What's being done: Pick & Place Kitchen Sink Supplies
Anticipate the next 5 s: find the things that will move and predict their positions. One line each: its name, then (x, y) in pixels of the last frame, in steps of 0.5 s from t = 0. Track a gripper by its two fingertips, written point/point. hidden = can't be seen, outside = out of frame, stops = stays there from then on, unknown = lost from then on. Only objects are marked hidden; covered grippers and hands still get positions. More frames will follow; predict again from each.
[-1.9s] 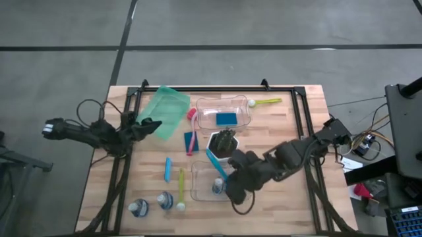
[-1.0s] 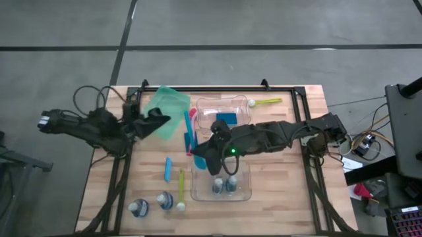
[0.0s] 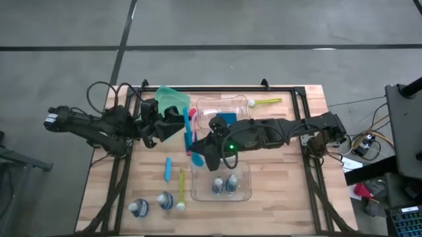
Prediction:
blue dish brush: (191, 138) (190, 138) (188, 136) (177, 125) (158, 105) (147, 97) (154, 99) (156, 91) (162, 101) (164, 110) (163, 113)
robot's left gripper: (190, 116)/(184, 123) (189, 117)/(185, 121) (187, 116)/(185, 118) (171, 103)/(169, 105) (150, 88)/(151, 89) (144, 85)/(147, 86) (159, 88)/(161, 89) (157, 77)/(160, 78) (166, 88)/(169, 89) (171, 96)/(174, 97) (169, 104)/(172, 105)
robot's right gripper: (189, 147)/(189, 146) (188, 147)/(188, 146) (187, 147)/(188, 145) (187, 147)/(189, 142) (189, 141)/(190, 134) (195, 133)/(195, 126) (196, 132)/(196, 126) stops

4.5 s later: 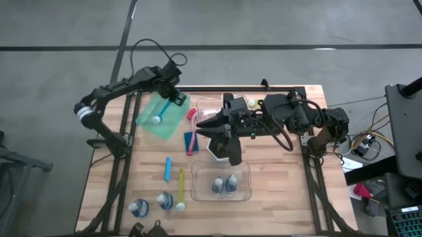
robot's left gripper: (171, 96)/(174, 97) (169, 104)/(172, 105) (168, 107)/(171, 108) (168, 107)/(171, 109) (167, 101)/(173, 104) (164, 89)/(171, 91) (166, 103)/(171, 104) (162, 131)/(167, 134) (162, 145)/(169, 148) (165, 153)/(172, 157) (166, 154)/(172, 159)
robot's right gripper: (197, 131)/(197, 126) (197, 130)/(197, 127) (197, 130)/(197, 127) (197, 130)/(197, 127) (198, 130)/(198, 127) (200, 129)/(200, 125) (204, 128)/(204, 125) (219, 128)/(219, 125) (226, 134)/(225, 131) (227, 141)/(227, 139) (228, 145)/(228, 142)

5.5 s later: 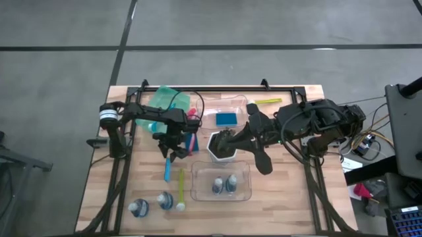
light blue sponge: (167, 169) (168, 168) (170, 167) (174, 151) (184, 114) (194, 76) (196, 56) (193, 46) (197, 47) (198, 47) (199, 50)
robot's left gripper: (164, 157)/(170, 161) (166, 157)/(169, 160) (168, 157)/(169, 158) (169, 146)/(169, 147) (173, 113)/(174, 113) (181, 73)/(181, 73) (178, 51)/(178, 51) (177, 48)/(177, 49) (181, 49)/(181, 49) (181, 49)/(181, 49) (184, 54)/(184, 54)
robot's right gripper: (228, 146)/(228, 144) (228, 147)/(228, 144) (228, 147)/(228, 144) (233, 145)/(233, 142) (242, 128)/(242, 125) (251, 83)/(252, 81) (230, 66)/(231, 64) (217, 51)/(220, 47) (209, 52)/(211, 48) (210, 47)/(211, 46) (212, 46)/(213, 46)

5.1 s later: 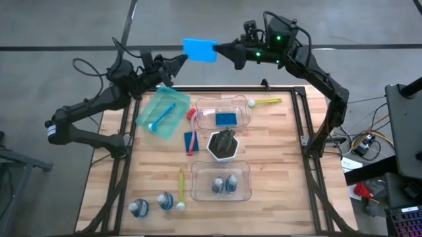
light blue sponge: (200, 51) (210, 58) (223, 74) (228, 95) (225, 105) (225, 113) stops
robot's left gripper: (185, 55)/(185, 55) (186, 62)/(188, 64) (178, 59)/(180, 62) (178, 59)/(180, 63) stops
robot's right gripper: (214, 47)/(214, 47) (222, 54)/(222, 54) (233, 70)/(233, 70) (234, 87)/(234, 87) (230, 99)/(230, 99) (230, 107)/(230, 107) (230, 109)/(230, 109) stops

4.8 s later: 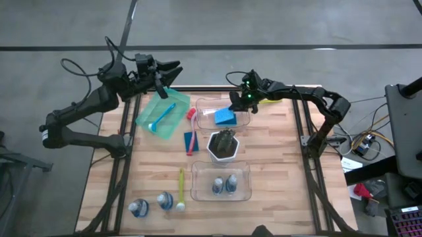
light blue sponge: (224, 115) (225, 115) (226, 115) (226, 115) (226, 115) (226, 115) (226, 115) (226, 115) (226, 115) (232, 116) (233, 116)
pink dish brush: (193, 130) (193, 130) (193, 130) (193, 130) (193, 130) (193, 130) (193, 130) (193, 130) (192, 130) (191, 128) (185, 122)
robot's left gripper: (178, 62)/(181, 66) (177, 62)/(179, 66) (178, 65)/(180, 69) (178, 93)/(181, 95) (172, 118)/(178, 119) (179, 127)/(188, 129) (183, 134)/(193, 138) (186, 137)/(195, 141) (189, 141)/(192, 142) (187, 140)/(189, 140) (183, 133)/(184, 134)
robot's right gripper: (228, 109)/(231, 111) (229, 107)/(232, 109) (232, 99)/(235, 101) (240, 71)/(240, 72) (249, 66)/(248, 66) (250, 68)/(249, 68) (255, 68)/(254, 67) stops

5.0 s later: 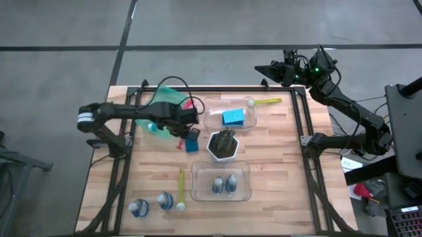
pink dish brush: (185, 122) (177, 114) (169, 107) (166, 108) (165, 112) (164, 113) (163, 113) (163, 113) (164, 113) (165, 113) (168, 110)
robot's left gripper: (183, 133)/(184, 134) (167, 125)/(168, 127) (157, 114)/(158, 116) (154, 116)/(155, 117) (153, 119)/(153, 121) (154, 115)/(155, 119) (156, 121)/(159, 124) (153, 118)/(159, 125) (150, 121)/(156, 127) (153, 120)/(154, 122) (154, 115)/(155, 118)

